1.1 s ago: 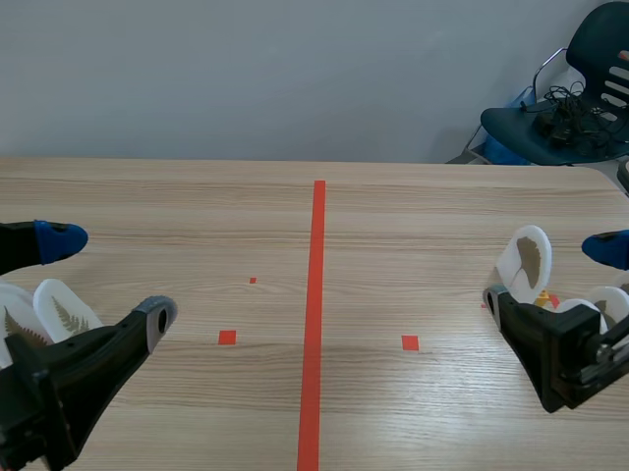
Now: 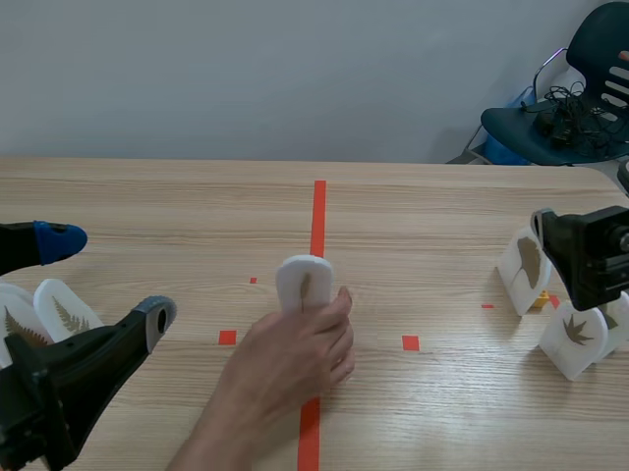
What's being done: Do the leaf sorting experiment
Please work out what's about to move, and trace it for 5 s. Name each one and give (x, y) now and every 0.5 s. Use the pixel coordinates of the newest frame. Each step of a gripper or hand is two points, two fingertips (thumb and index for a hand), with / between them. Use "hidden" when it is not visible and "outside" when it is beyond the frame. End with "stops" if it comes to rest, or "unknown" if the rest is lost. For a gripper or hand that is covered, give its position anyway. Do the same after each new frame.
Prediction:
tall white card with narrow leaf: (306, 300) (306, 290) (307, 284) (307, 284) (306, 285) (454, 265) (542, 268) (540, 306) (530, 307) stops
human hand: (285, 312)/(344, 290) outside outside outside outside outside outside (273, 340)/(341, 338) outside outside outside
robot's left gripper: (84, 246)/(162, 303) (84, 246)/(162, 303) (84, 246)/(162, 303) (84, 246)/(162, 303) (84, 245)/(162, 302) (84, 237)/(163, 293) (84, 237)/(163, 293) (84, 237)/(163, 293) (84, 237)/(163, 293) (109, 269)/(178, 335) (225, 322)/(278, 382)
robot's right gripper: (549, 216)/outside (512, 245)/(603, 204) (389, 295)/(462, 247) (297, 311)/(345, 282) (305, 292)/(311, 288) (402, 221)/(409, 218) (529, 279)/(536, 278) (530, 306)/(549, 305) (528, 184)/(588, 174) (472, 217)/(587, 162) (483, 207)/(605, 152)

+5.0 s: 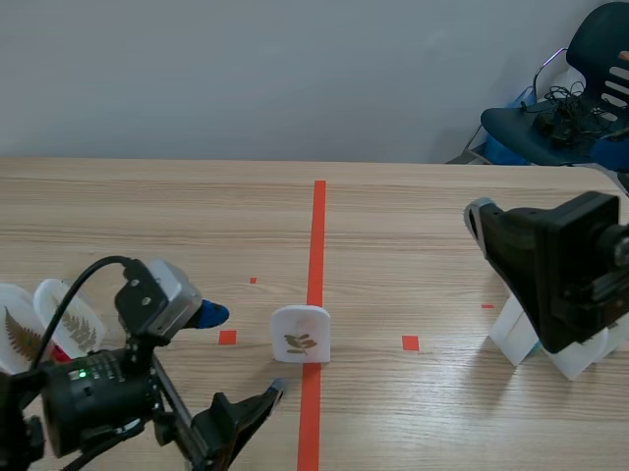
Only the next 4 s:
short white card with compound leaf: (301, 335) (301, 335) (271, 340) (101, 375) (81, 373) (61, 372) (53, 371) stops
robot's left gripper: (225, 322)/(278, 382) (302, 321)/(323, 341) (277, 324)/(277, 325) (100, 352)/(100, 352) (48, 346)/(53, 346) outside/(56, 347) outside/(47, 264) (11, 210)/(81, 232) (12, 210)/(81, 232)
robot's right gripper: (483, 207)/(605, 152) (485, 206)/(607, 151) (490, 212)/(610, 162) (521, 210)/outside (528, 220)/outside (527, 221)/outside (527, 216)/outside (524, 209)/outside (523, 208)/(627, 186)

